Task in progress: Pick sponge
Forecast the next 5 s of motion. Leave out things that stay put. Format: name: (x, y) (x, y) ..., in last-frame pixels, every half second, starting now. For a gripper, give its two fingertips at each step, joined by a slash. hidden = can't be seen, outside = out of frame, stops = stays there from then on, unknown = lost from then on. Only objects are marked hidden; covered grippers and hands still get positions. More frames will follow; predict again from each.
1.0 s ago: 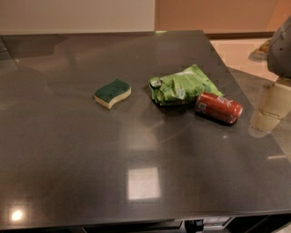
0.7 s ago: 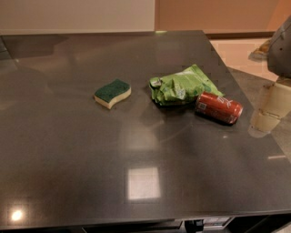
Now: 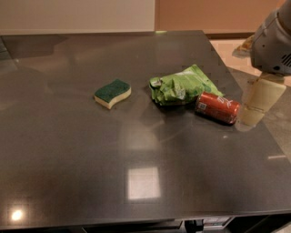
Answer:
robot gripper: (243, 128)/(235, 54) (222, 121)/(214, 52) (189, 112)/(178, 53) (163, 106)/(150, 56) (146, 105)/(132, 61) (135, 107)/(120, 67) (126, 107)/(109, 70) (122, 105)/(107, 71) (121, 103)/(107, 74) (120, 98)/(111, 82) (120, 95)/(111, 81)

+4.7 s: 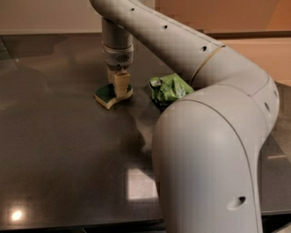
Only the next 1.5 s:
green and yellow sponge: (114, 95) (112, 91) (110, 86) (97, 68)
robot gripper: (121, 98)/(111, 82) (120, 94)/(111, 80) (120, 89)/(109, 76) (110, 74)/(97, 56)

